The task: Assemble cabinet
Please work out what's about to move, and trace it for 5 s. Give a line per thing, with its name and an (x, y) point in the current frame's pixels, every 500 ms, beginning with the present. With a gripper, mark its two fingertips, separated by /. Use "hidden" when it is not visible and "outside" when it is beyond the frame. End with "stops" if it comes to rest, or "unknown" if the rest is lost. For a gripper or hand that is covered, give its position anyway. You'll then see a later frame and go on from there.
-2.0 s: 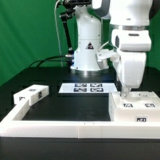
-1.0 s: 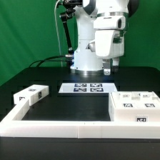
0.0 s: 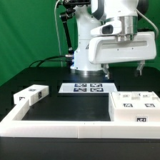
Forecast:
white cabinet body with doors: (136, 108) (136, 108) (136, 108) (136, 108) (136, 108) (136, 108) (135, 108) (134, 107) (133, 106) (131, 103) (131, 97)
gripper: (111, 79)/(135, 76) (115, 84)/(143, 81) (119, 91)/(147, 90) (112, 102)/(141, 101) (113, 103)/(141, 102) (113, 107)/(142, 106) (113, 108)/(141, 106) (122, 107)/(131, 107) (126, 107)/(126, 107) (124, 96)/(124, 96) (125, 78)/(125, 78)

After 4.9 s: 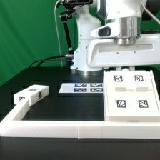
white cabinet body with doors: (131, 98) (132, 95) (133, 94) (136, 93) (136, 95) (136, 97) stops
gripper: (125, 82)/(125, 82) (126, 75)/(127, 75) (129, 70)/(129, 70) (131, 68)/(131, 68) (129, 66)/(130, 66) (138, 68)/(138, 68) (133, 70)/(144, 69) (101, 76)/(130, 75) (51, 78)/(79, 77) (47, 79)/(75, 78) (31, 80)/(58, 81)

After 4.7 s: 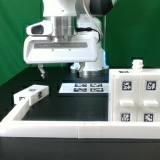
white cabinet top block: (32, 95) (32, 95) (32, 95) (32, 95) (32, 95) (32, 95) (32, 94) (32, 93) (45, 82) (67, 69) (72, 67)
gripper: (46, 79)/(75, 78) (22, 82)/(48, 84) (14, 82)/(40, 84) (12, 82)/(37, 84) (16, 85)/(40, 87) (16, 91)/(40, 94) (21, 94)/(41, 97) (23, 94)/(39, 96) (35, 81)/(54, 82) (60, 68)/(80, 69) (62, 68)/(82, 69)

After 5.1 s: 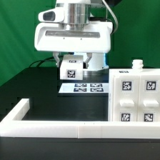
white cabinet top block: (72, 67) (96, 51) (113, 46) (127, 44) (133, 48) (136, 50) (140, 52) (141, 53) (141, 56) (140, 60) (140, 60)
gripper: (64, 66)/(84, 66) (91, 49)/(113, 49) (94, 48)/(117, 48) (118, 45)/(142, 45) (118, 49)/(142, 49) (125, 50)/(150, 51) (126, 56)/(150, 57) (126, 57)/(150, 57) (126, 60)/(150, 61) (125, 62)/(149, 63) (125, 62)/(149, 63)

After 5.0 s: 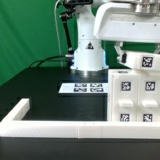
white cabinet body with doors: (136, 98) (136, 98) (136, 98) (135, 98) (135, 98) (135, 98) (135, 98) (136, 98) (137, 98) (139, 98) (140, 98)
white cabinet top block: (140, 60) (140, 60) (140, 60) (139, 60) (138, 60) (137, 60) (136, 60) (137, 60) (139, 60) stops
gripper: (125, 62)/(149, 63) (120, 62)/(154, 64) (119, 58)/(154, 59) (117, 59)/(153, 60) (123, 59)/(148, 60) (122, 59)/(149, 61) (125, 59)/(149, 61) (129, 60)/(146, 62) (136, 60)/(143, 62) (143, 60)/(139, 63) (145, 60)/(140, 63)

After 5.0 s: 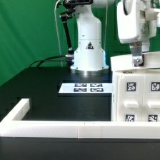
gripper: (145, 60)/(140, 63) (148, 50)/(145, 52) (146, 48)/(153, 48) (136, 48)/outside (132, 49)/outside (132, 47)/outside (134, 48)/outside (138, 48)/(155, 48) (140, 52)/(152, 52) (137, 59)/(150, 57) (137, 59)/(148, 58)

